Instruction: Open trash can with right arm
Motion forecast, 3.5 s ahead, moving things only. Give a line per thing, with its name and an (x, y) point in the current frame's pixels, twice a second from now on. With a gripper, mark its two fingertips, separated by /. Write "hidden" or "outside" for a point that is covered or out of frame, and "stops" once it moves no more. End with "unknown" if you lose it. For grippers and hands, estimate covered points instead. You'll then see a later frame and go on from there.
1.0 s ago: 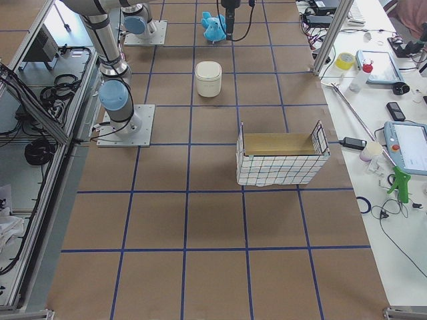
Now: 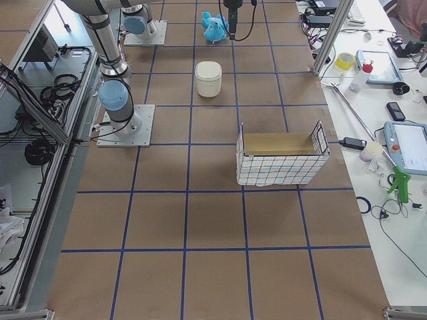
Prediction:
cream trash can lid: (208, 69) (208, 69) (208, 69) (208, 69) (208, 69) (208, 65) (208, 61) (207, 58)
black gripper: (232, 40)/(232, 39) (225, 48)/(225, 47) (217, 58)/(217, 57) (211, 67)/(211, 65) (209, 73)/(209, 72) (213, 61)/(213, 60) (219, 47)/(219, 46) (223, 38)/(223, 37)

